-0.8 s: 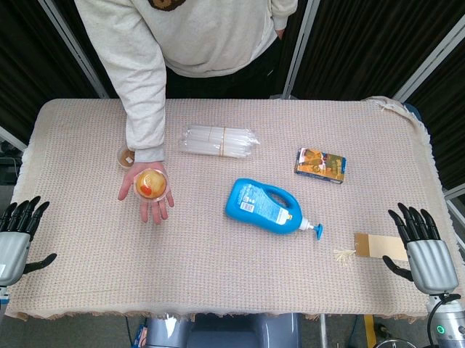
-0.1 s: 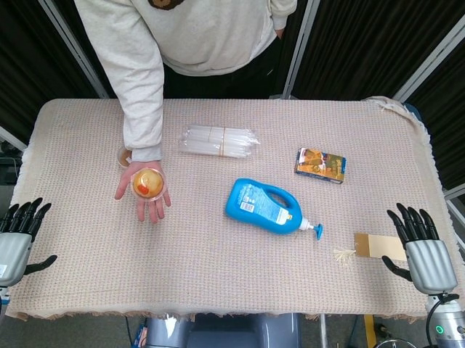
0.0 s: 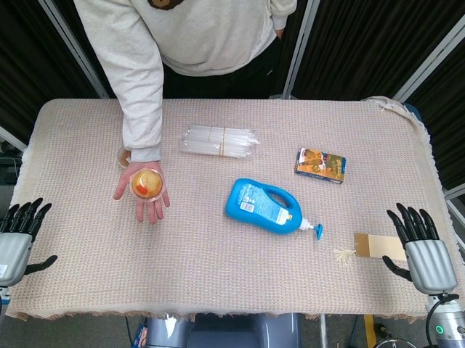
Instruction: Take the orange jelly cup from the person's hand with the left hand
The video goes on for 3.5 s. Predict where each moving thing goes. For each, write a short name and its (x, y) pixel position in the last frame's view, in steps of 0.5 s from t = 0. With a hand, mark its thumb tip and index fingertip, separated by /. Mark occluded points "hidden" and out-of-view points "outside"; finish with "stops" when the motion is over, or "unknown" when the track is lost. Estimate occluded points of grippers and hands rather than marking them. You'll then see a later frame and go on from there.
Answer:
orange jelly cup: (147, 183) (147, 184) (144, 185) (144, 188) (148, 185) (127, 192) (124, 222) (121, 246)
left robot hand: (57, 257)/(52, 204) (70, 243)/(67, 189) (112, 202)/(119, 158) (144, 205)/(154, 170) (153, 198)/(161, 167) (131, 207)/(137, 177) (124, 235)/(134, 208) (118, 257)/(131, 233)

